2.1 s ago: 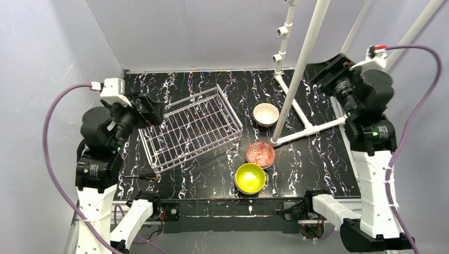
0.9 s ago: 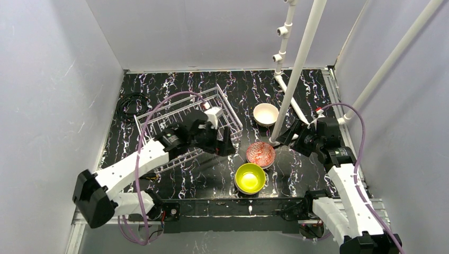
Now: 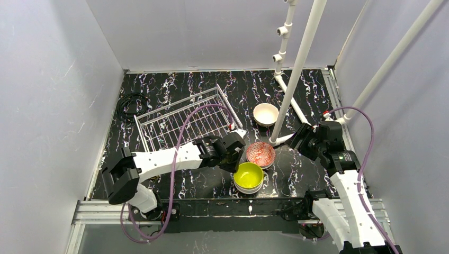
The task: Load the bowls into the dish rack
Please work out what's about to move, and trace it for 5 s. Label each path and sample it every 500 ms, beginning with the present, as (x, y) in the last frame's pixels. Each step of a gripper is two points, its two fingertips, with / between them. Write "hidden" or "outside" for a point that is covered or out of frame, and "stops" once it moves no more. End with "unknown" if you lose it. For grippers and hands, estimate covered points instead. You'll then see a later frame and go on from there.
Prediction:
lime green bowl: (248, 176) (248, 176) (248, 176) (248, 175) (250, 165) (253, 155) (261, 146) (262, 147) (264, 148) (266, 144) (266, 142)
robot's left gripper: (234, 167)/(237, 169) (235, 168)/(237, 169) (236, 164)/(241, 166) (236, 169)/(237, 170) (235, 166)/(236, 166) (241, 148)/(242, 149) (250, 138)/(251, 138) (251, 140)/(252, 140) (253, 140)/(254, 141) (247, 130)/(260, 140) (260, 131)/(264, 152)
robot's right gripper: (286, 142)/(299, 149) (285, 143)/(298, 149) (282, 145)/(296, 150) (285, 148)/(298, 154) (280, 151)/(292, 155) (268, 148)/(280, 155) (276, 138)/(284, 144) (274, 138)/(285, 145) (273, 147)/(276, 147) stops

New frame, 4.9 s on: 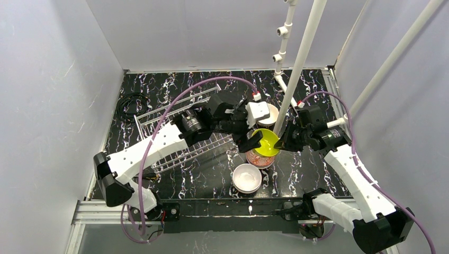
lime green bowl: (266, 142) hidden hidden hidden hidden (217, 118) (213, 110) (218, 109) (217, 105) stops
robot's left gripper: (255, 125)/(262, 146) (265, 152)/(265, 163) (262, 156)/(261, 158) (258, 158)/(258, 159) (243, 146)/(243, 148) (228, 111)/(229, 112) (223, 100)/(224, 99) (223, 101)/(223, 100) (219, 92)/(219, 91) (218, 93)/(218, 92) (215, 93)/(215, 92)
robot's right gripper: (276, 146)/(276, 146) (275, 146)/(275, 146) (273, 145)/(273, 145) (268, 140)/(278, 144) (271, 133)/(280, 138) (267, 135)/(276, 136) (267, 127)/(275, 121) (263, 122)/(271, 113) stops

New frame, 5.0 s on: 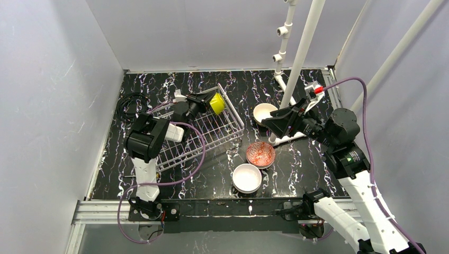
lime green bowl: (217, 104) (217, 105) (217, 107) (216, 116) (215, 117) (213, 119) (212, 120) (214, 114) (215, 107) stops
robot's left gripper: (215, 93)/(215, 92) (215, 92)/(215, 92) (214, 96)/(214, 95) (211, 110)/(211, 103) (202, 113)/(207, 100) (192, 119)/(206, 110) (198, 128)/(214, 126) (205, 122)/(213, 122) (205, 107)/(212, 107) (200, 107)/(214, 106) (179, 109)/(200, 109)
robot's right gripper: (263, 119)/(271, 112) (263, 119)/(271, 112) (263, 119)/(272, 112) (263, 119)/(272, 112) (263, 119)/(272, 112) (264, 117)/(274, 111) (265, 122)/(276, 117) (266, 124)/(277, 120) (266, 126)/(277, 122) (268, 131)/(281, 129) (270, 148)/(280, 151)

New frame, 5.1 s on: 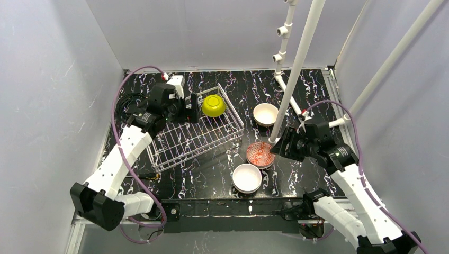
robot's left gripper: (179, 114)/(201, 115) (190, 128)/(209, 129) (226, 161)/(240, 169) (248, 171)/(257, 181) (255, 175)/(263, 183) (258, 177)/(267, 183) (254, 178)/(258, 180) stops
robot's right gripper: (271, 150)/(281, 154) (265, 159)/(276, 162) (261, 165)/(272, 164) (265, 165)/(276, 166) (273, 163)/(284, 166) (277, 164)/(288, 167) (281, 163)/(293, 167) stops

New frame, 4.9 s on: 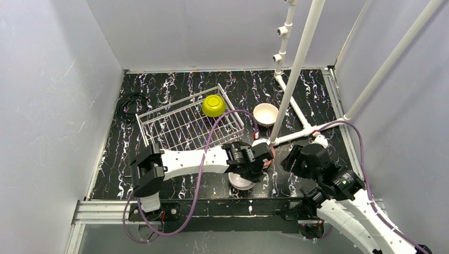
white bowl: (242, 174) (239, 163) (229, 137) (215, 112) (222, 115) (224, 121) (226, 120) (225, 119) (223, 120) stops
robot's left gripper: (255, 179)/(256, 179) (251, 167)/(252, 168) (239, 129)/(240, 129) (220, 103)/(221, 102) (228, 106)/(228, 105) (228, 112)/(228, 111) (229, 111)/(230, 110) (227, 112)/(228, 111) (222, 114)/(223, 114) (218, 118)/(219, 117) (209, 134)/(211, 130)
robot's right gripper: (282, 162)/(294, 166) (283, 159)/(294, 163) (285, 148)/(297, 153) (292, 128)/(307, 134) (293, 127)/(308, 133) (292, 128)/(308, 133) (292, 128)/(307, 134) (291, 129)/(306, 136) stops

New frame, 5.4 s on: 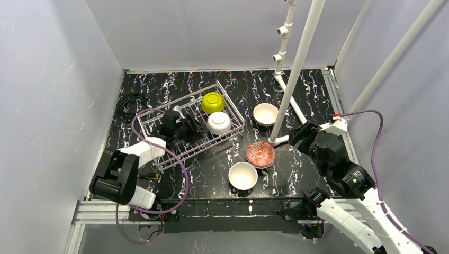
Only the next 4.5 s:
robot's left gripper: (204, 135)/(209, 130) (202, 123)/(214, 116) (210, 127)/(220, 121) (215, 125)/(222, 119) (204, 125)/(219, 118) (182, 122)/(201, 118) (180, 123)/(199, 119) (182, 121)/(201, 117) (206, 119)/(223, 122) (251, 137)/(256, 155)
robot's right gripper: (290, 130)/(304, 136) (290, 130)/(304, 137) (278, 136)/(297, 141) (269, 143)/(288, 146) (267, 148)/(284, 152) (273, 151)/(280, 154) (273, 155)/(278, 157) (276, 156)/(276, 156) (279, 149)/(279, 149) (277, 151)/(277, 151)

